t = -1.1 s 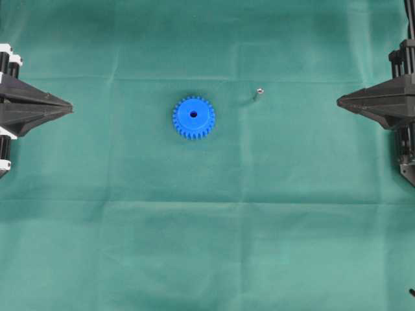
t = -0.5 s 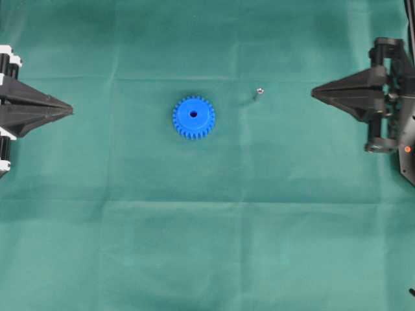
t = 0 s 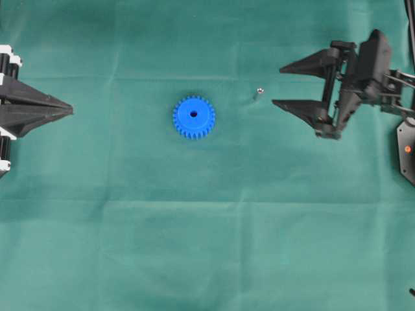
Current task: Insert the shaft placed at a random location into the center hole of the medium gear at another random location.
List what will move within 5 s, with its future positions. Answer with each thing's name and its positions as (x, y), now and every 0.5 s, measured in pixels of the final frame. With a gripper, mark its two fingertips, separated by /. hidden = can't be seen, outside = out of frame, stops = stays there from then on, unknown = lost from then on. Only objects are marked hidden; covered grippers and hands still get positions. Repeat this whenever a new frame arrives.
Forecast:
small metal shaft: (258, 95) (258, 95) (258, 95) (258, 94) (260, 89) (262, 82) (256, 79) (217, 95) (197, 103) (191, 106) (190, 110)
right gripper: (279, 70)/(272, 102) (270, 74)/(263, 100) (260, 78)/(254, 98) (256, 83)/(253, 93) (258, 78)/(255, 86) (261, 71)/(258, 79) (255, 68)/(253, 77) (214, 84)/(212, 93) (193, 92)/(191, 101) (187, 96)/(185, 105) (185, 99)/(183, 107)

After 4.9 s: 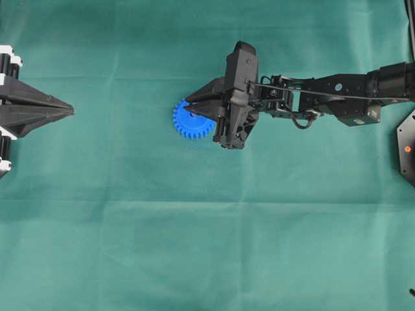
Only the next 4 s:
right gripper: (185, 99)/(184, 108) (184, 98)/(182, 107) (184, 96)/(182, 104) (185, 97)/(183, 105) (187, 102)/(184, 110) (188, 105)/(186, 113) (188, 106)/(186, 114) (189, 105)/(184, 125) (189, 104)/(182, 131)

